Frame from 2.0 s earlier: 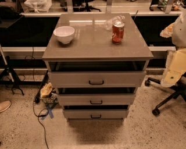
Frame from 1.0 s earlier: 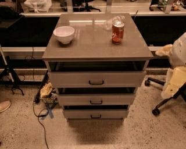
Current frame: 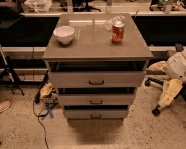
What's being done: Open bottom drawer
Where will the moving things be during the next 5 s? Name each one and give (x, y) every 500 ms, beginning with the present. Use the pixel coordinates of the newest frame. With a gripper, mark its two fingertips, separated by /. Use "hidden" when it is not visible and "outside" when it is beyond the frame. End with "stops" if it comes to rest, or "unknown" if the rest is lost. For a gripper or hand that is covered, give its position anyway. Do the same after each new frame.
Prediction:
robot gripper with yellow fingers: (149, 68)/(162, 106) (141, 80)/(155, 115) (133, 92)/(147, 124) (130, 96)/(142, 128) (126, 103)/(136, 133) (123, 106)/(130, 135) (120, 110)/(126, 137) (119, 110)/(125, 136) (119, 111)/(124, 136) (118, 109)/(123, 133) (117, 108)/(121, 132)

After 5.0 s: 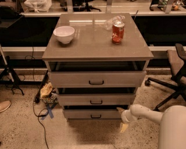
robot gripper with yellow fingers: (117, 108)/(121, 132) (114, 109)/(119, 133) (112, 109)/(117, 132) (111, 107)/(115, 130) (110, 105)/(112, 127) (110, 106)/(112, 126) (110, 107)/(111, 123) (110, 110)/(111, 122) (110, 113)/(111, 120) stops

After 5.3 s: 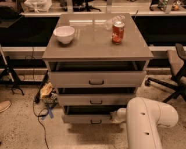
robot gripper with yellow fingers: (110, 113)/(111, 120) (111, 114)/(112, 123) (111, 115)/(112, 123) (111, 115)/(112, 123) (111, 114)/(113, 126) (112, 112)/(114, 131) (112, 110)/(115, 134) (113, 111)/(115, 135) (114, 112)/(116, 136) (114, 114)/(117, 139) (115, 116)/(118, 141)

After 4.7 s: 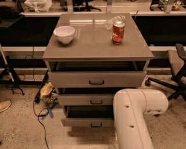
grey drawer with black handle: (96, 117) (96, 118) (96, 119) (96, 119) (96, 122) (96, 124) (96, 125) (96, 126) stops
robot gripper with yellow fingers: (115, 115)/(117, 139) (115, 117)/(118, 142) (116, 119)/(118, 144) (117, 121)/(119, 144) (119, 126)/(119, 142) (119, 130)/(119, 139) (120, 132)/(120, 141) (120, 133)/(120, 141) (121, 134)/(121, 143) (121, 135)/(122, 144) (121, 136)/(122, 145)

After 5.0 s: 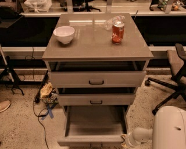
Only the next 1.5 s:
robot gripper with yellow fingers: (121, 136)/(122, 145) (122, 136)/(123, 147) (123, 133)/(126, 148) (124, 129)/(128, 148)

